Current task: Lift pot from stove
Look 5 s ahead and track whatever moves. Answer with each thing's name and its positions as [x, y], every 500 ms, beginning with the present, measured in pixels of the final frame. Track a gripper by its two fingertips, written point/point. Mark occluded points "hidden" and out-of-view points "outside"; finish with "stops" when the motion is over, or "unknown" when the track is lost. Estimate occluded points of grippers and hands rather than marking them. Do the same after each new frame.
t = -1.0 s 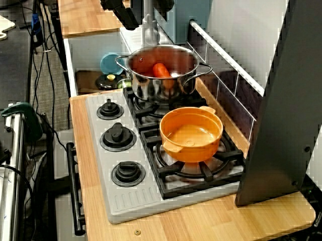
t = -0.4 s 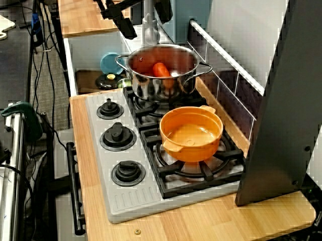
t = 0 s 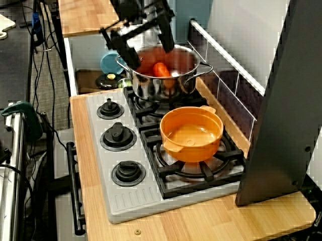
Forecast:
orange pot: [192, 134] [192, 134] [192, 134] [192, 134] [192, 134] [192, 134] [192, 134] [192, 134] [190, 125] [188, 119] [189, 109]
black robot gripper: [135, 67]/[169, 51] [146, 87]/[176, 79] [152, 99]/[180, 96] [151, 112]/[176, 110] [145, 116]/[175, 113] [145, 124]/[174, 122] [145, 129]/[176, 127] [148, 134]/[177, 131] [156, 134]/[173, 128] [159, 133]/[171, 125] [158, 123]/[170, 116]

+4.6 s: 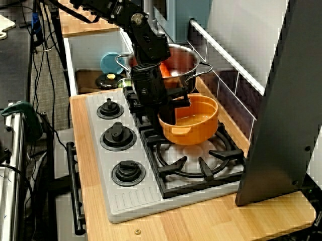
orange pot: [188, 119] [189, 107] [190, 95] [188, 81] [186, 67] [185, 58] [186, 55] [187, 45] [186, 42] [184, 38] [178, 36]
black robot gripper: [159, 133]/[171, 125] [158, 120]/[170, 114] [158, 108]/[169, 102] [155, 95]/[166, 89] [152, 82]/[163, 77] [151, 73]/[162, 69] [151, 71]/[163, 66] [152, 62]/[164, 57] [152, 59]/[163, 54] [150, 57]/[161, 52] [144, 56]/[155, 51]

